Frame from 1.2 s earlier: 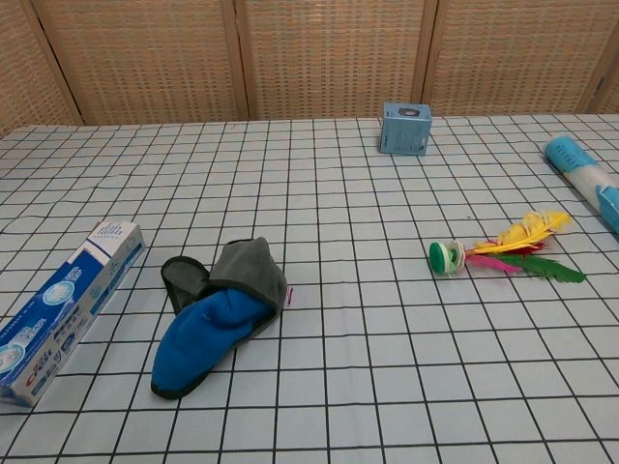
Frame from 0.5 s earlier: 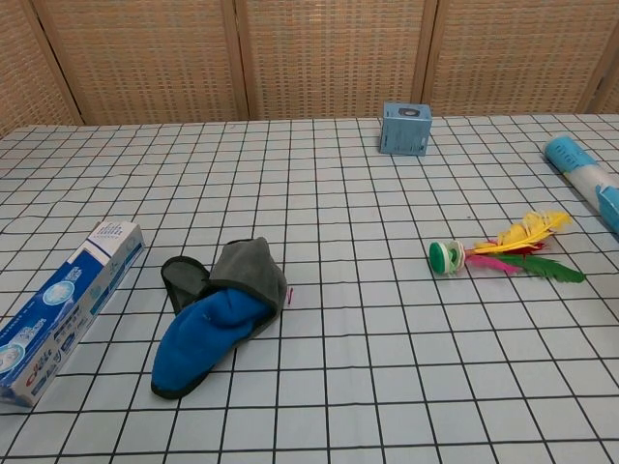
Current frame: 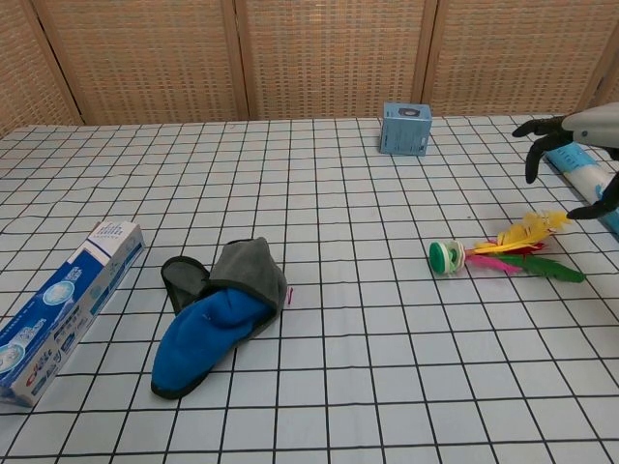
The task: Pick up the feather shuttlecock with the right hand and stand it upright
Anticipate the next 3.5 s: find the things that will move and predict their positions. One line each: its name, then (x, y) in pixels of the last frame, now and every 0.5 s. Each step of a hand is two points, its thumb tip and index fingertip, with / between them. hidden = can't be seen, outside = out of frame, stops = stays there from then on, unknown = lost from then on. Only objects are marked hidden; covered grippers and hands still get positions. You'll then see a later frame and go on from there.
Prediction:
colorful feather shuttlecock: (507, 251) (507, 251) (507, 253) (510, 254) (511, 245) (519, 183) (528, 151) (515, 161)
right robot hand: (568, 216)/(530, 182) (541, 221)/(519, 210) (552, 228)/(534, 217) (556, 225)/(551, 217) (558, 203)/(558, 198) (548, 140)/(547, 135) (534, 126)/(533, 120) (521, 145)/(522, 137)

